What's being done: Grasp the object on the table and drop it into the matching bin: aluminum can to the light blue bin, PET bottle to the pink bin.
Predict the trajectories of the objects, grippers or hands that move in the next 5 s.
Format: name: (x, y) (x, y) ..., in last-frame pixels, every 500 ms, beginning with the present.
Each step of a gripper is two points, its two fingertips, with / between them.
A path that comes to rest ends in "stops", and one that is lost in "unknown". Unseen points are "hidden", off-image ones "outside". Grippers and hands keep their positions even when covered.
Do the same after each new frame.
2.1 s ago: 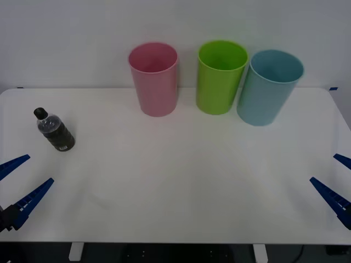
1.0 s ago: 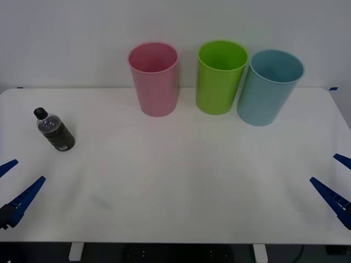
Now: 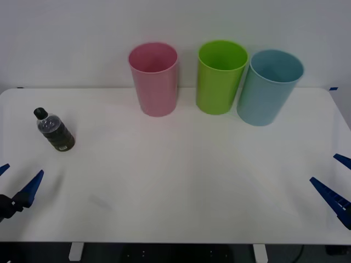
PET bottle with black cap: (56, 131) (56, 131) (56, 131) (56, 131) (56, 131) (56, 131) (58, 128) (62, 122) (65, 117) (69, 98) (69, 74)
robot's left gripper: (39, 172)/(8, 167) (42, 164)/(11, 162) (53, 153)/(23, 152) (63, 141)/(35, 141) (68, 132)/(41, 132) (72, 127)/(44, 127) (68, 127)/(49, 127) (64, 127)/(58, 127) (70, 115)/(64, 114) (76, 93)/(71, 92) (78, 69)/(73, 68)

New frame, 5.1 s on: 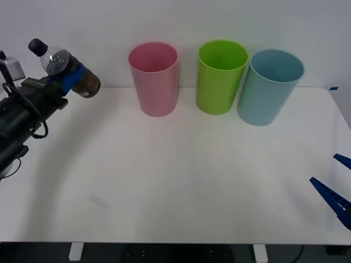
PET bottle with black cap: (69, 71) (76, 46) (107, 28) (137, 21) (154, 21) (155, 22) (155, 62) hidden hidden hidden hidden
robot's left gripper: (78, 65)/(72, 64) (86, 39)/(81, 38) (116, 21)/(111, 20) (146, 19)/(140, 18) (163, 18)/(157, 16) (163, 17)/(157, 15) (170, 18)/(144, 11) (159, 23)/(135, 18) (134, 39)/(113, 34) (95, 69)/(74, 60) (49, 105)/(25, 92)

